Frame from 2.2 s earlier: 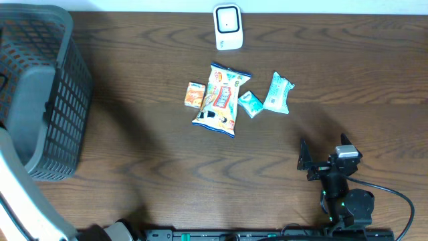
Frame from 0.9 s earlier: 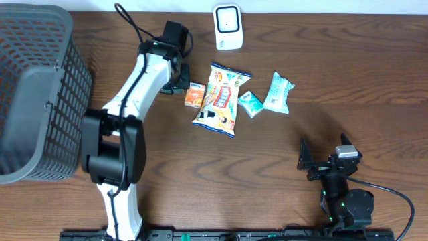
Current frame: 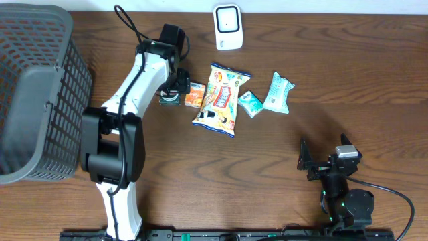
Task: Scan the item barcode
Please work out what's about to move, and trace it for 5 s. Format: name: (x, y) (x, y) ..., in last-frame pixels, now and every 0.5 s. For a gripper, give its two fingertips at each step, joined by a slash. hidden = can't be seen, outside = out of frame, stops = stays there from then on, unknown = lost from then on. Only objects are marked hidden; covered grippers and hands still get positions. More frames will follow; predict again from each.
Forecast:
left gripper: (186, 91)/(158, 90) (169, 86)/(165, 60) (131, 94)/(128, 85) (123, 98)/(119, 93) stops
right gripper: (302, 139)/(342, 134) (302, 139)/(342, 134) (290, 144)/(325, 133) (296, 151)/(324, 129) (295, 130)/(331, 108) (292, 112)/(321, 98) (291, 98)/(306, 92) (289, 84)/(291, 86) (284, 76)/(287, 79) (280, 82)/(288, 88) (276, 86)/(287, 94)

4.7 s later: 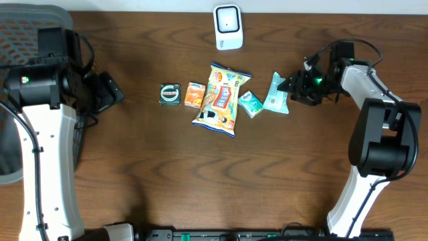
light teal wipes packet: (278, 94) (278, 94) (278, 89) (273, 71) (247, 78) (241, 79) (237, 74) (243, 76) (266, 87) (283, 113) (282, 130)
right gripper: (277, 88)/(290, 96) (275, 87)/(284, 93) (273, 87)/(277, 89) (267, 69)/(270, 71) (241, 76)/(243, 78) (234, 78)/(236, 80) (230, 73)/(232, 75) (235, 74)/(238, 77) (258, 86)/(263, 89) (263, 116)/(279, 114) (256, 135)/(275, 131)

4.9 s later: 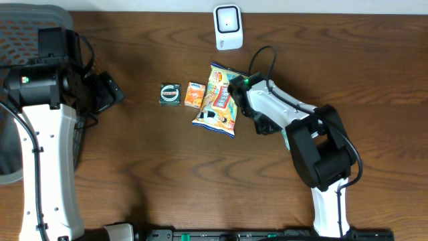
light teal wipes packet: (284, 130) (275, 133) (274, 133) (273, 133) (272, 126) (269, 90) (253, 39) (236, 15) (234, 14) (231, 13) (257, 20)
right gripper: (259, 133)/(278, 129) (242, 144)/(261, 138) (259, 125)/(292, 119) (266, 130)/(282, 127) (269, 124)/(275, 123) (265, 89)/(271, 89) (250, 41)/(256, 40) (234, 18)/(240, 16) (231, 18)/(236, 16) (228, 18)/(233, 16) (253, 24)/(258, 22)

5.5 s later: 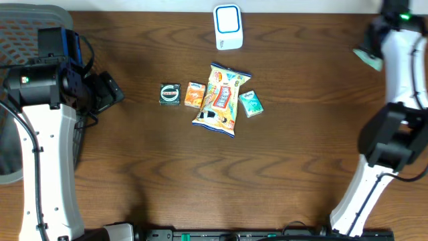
light teal wipes packet: (371, 55) (420, 80) (414, 84) stops
small teal tissue pack: (251, 104) (251, 104) (251, 104) (251, 104) (251, 104) (247, 105) (241, 107) (241, 107) (251, 108) (260, 128) (276, 131)
right gripper: (366, 52)/(372, 51) (420, 71)/(425, 72) (396, 61)/(418, 83) (320, 68)/(336, 75) (262, 88)/(281, 87) (239, 105)/(258, 104) (236, 116)/(251, 120) (237, 117)/(251, 120) (249, 110)/(254, 110) (261, 127)/(266, 129) (284, 124)/(295, 130)

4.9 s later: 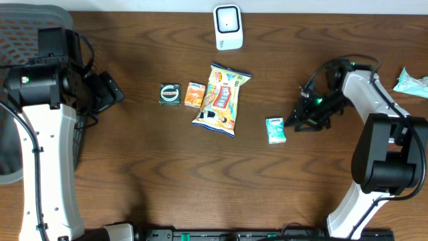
small teal tissue pack: (276, 131) (276, 131) (273, 132) (268, 133) (253, 126) (241, 99) (229, 71) (227, 72) (226, 89) (252, 60) hidden
right gripper: (285, 125)/(295, 130) (278, 124)/(294, 129) (273, 128)/(283, 131) (266, 132)/(270, 134) (254, 125)/(257, 127) (243, 99)/(245, 100) (231, 72)/(233, 74) (229, 73)/(231, 74) (227, 89)/(229, 91) (253, 60)/(255, 63) (242, 44)/(245, 46)

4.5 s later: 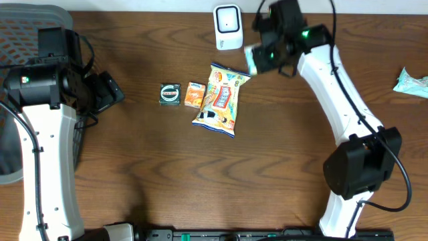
small teal tissue pack: (252, 60) hidden hidden hidden hidden hidden hidden (379, 84) stops
right gripper: (253, 60)/(255, 63) (242, 44)/(245, 46) (231, 29)/(235, 29) (224, 18)/(230, 17) (225, 14)/(231, 13) (254, 25)/(263, 27) (290, 39)/(304, 46) (325, 53)/(345, 65) (277, 73)/(296, 80) (223, 90)/(237, 93) (231, 95)/(235, 96)

